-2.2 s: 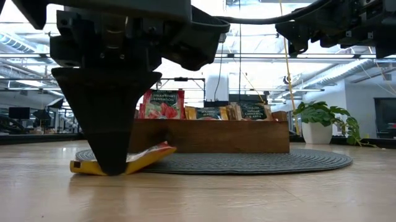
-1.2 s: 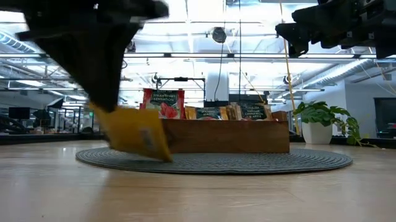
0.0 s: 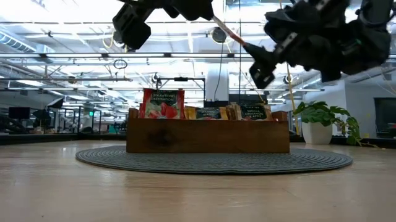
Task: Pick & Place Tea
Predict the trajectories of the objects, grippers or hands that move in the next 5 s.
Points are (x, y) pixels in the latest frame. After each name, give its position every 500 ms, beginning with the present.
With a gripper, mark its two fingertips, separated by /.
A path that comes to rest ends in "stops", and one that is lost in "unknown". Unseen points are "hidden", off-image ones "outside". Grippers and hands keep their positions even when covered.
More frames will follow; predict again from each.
yellow mango tea packet: (228, 31) (231, 30) (236, 37) (231, 39) (217, 54) (210, 83) (211, 94) (212, 104) (210, 105) (210, 115) (209, 120)
robot's left gripper: (210, 15)/(210, 15) (215, 14)/(215, 14) (217, 19)/(217, 19) (218, 19)/(218, 19) (208, 20)/(210, 23) outside outside outside outside outside outside
robot's right gripper: (258, 24)/(242, 48) (238, 23)/(223, 47) (234, 30)/(223, 46) (233, 37)/(233, 37) (223, 48)/(223, 48) (220, 74)/(220, 74) (223, 91)/(223, 91) (218, 96)/(218, 96) (214, 99)/(214, 99) (212, 89)/(215, 93) (221, 80)/(220, 81)

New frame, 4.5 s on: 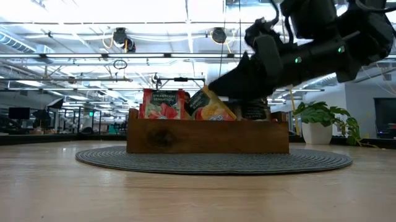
yellow mango tea packet: (210, 115) (209, 120) (207, 125) (205, 124) (202, 123) (202, 123) (201, 122) (201, 122) (202, 122) (202, 119) (203, 116)
robot's right gripper: (212, 89)/(215, 93) (221, 80)/(220, 81) (217, 113)/(217, 113) (208, 90)/(208, 90) (200, 93)/(199, 92) (209, 91)/(204, 92) (205, 92)/(200, 95) (201, 93)/(197, 98) (206, 97)/(200, 102) (207, 96)/(205, 98) (196, 92)/(196, 92)

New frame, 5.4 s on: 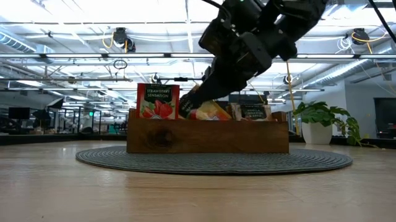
yellow mango tea packet: (204, 113) (207, 108) (210, 103) (209, 100) (207, 102) (205, 113) (208, 126) stops
robot's left gripper: outside outside outside outside outside outside outside outside (115, 10)/(112, 3) (90, 36)/(84, 29) (88, 41)/(82, 35)
robot's right gripper: (196, 99)/(196, 99) (199, 89)/(199, 89) (207, 89)/(207, 89) (209, 83)/(209, 83) (206, 86)/(206, 86) (203, 97)/(203, 97) (203, 93)/(203, 95) (223, 35)/(223, 44) (308, 4)/(300, 19) (327, 37)/(315, 48) (335, 35)/(320, 44)

